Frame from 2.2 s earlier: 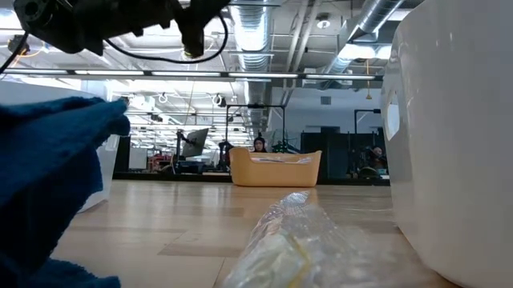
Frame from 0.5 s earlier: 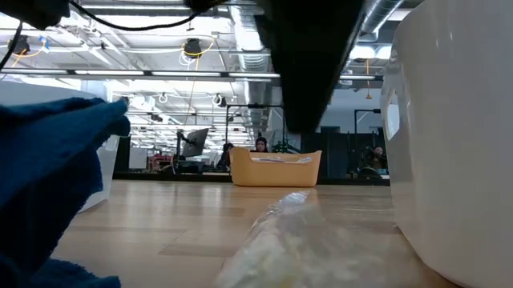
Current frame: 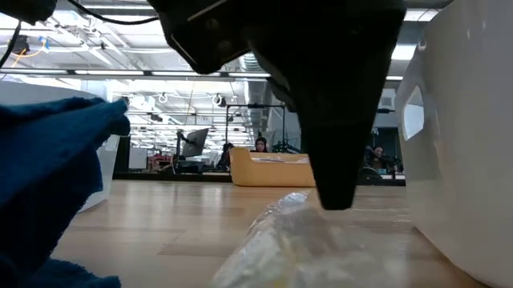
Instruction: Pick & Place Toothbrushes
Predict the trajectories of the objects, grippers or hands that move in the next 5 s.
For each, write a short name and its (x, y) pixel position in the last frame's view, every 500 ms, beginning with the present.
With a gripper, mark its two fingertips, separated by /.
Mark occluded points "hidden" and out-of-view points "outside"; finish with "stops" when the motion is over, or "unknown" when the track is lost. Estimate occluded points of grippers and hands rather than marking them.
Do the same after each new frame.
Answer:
orange toothbrush in clear wrapper: (287, 246) (269, 244) (261, 241) (252, 239) (244, 236) (244, 236) (244, 236) (288, 236) (310, 228) (291, 169) (306, 59)
white plastic basket: (463, 144) (463, 144) (463, 144) (463, 144) (463, 144) (463, 144) (463, 144) (463, 144) (464, 144) (480, 138) (480, 138)
robot's right gripper: (334, 212)/(334, 212) (321, 238)/(321, 238) (286, 227)/(286, 227) (264, 117)/(264, 117) (199, 113)/(210, 118) (195, 115)/(219, 122) (223, 130)/(244, 130) (196, 204)/(226, 196) (199, 227)/(221, 221) (219, 208)/(220, 208) (248, 80)/(249, 80)

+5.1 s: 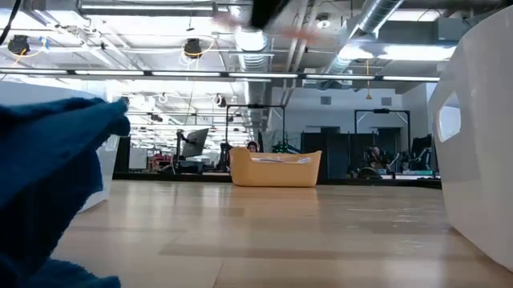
orange toothbrush in clear wrapper: (309, 37) hidden hidden hidden hidden (508, 35) (505, 38) (505, 37) hidden hidden hidden
white plastic basket: (480, 138) (480, 138) (480, 138) (480, 138) (483, 139) (491, 146) (487, 145) (487, 145) (485, 145) (481, 146) (492, 149)
robot's right gripper: (254, 46)/(254, 47) outside outside outside outside outside outside outside outside outside outside

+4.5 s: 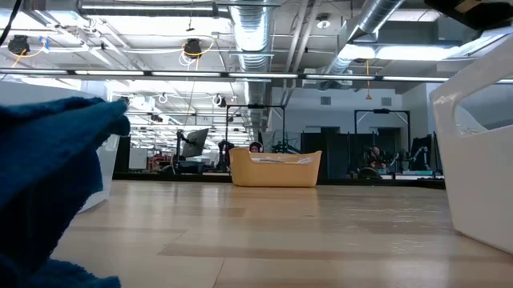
white plastic basket: (481, 146) (492, 149) (491, 148) (490, 147) (489, 146) (495, 149) hidden hidden hidden hidden hidden
robot's right gripper: outside outside outside outside outside (459, 65)/(457, 67) outside outside outside outside (352, 52)/(352, 52)

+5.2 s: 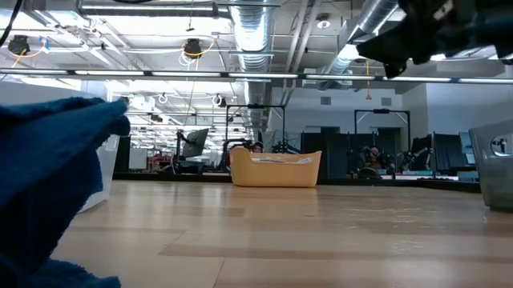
robot's left gripper: outside outside (255, 3)/outside outside (199, 5)/outside (158, 38)/(148, 19) (150, 42)/(140, 25) stops
robot's right gripper: (354, 49)/(354, 49) (378, 77)/(378, 77) (395, 70)/(395, 70) stops

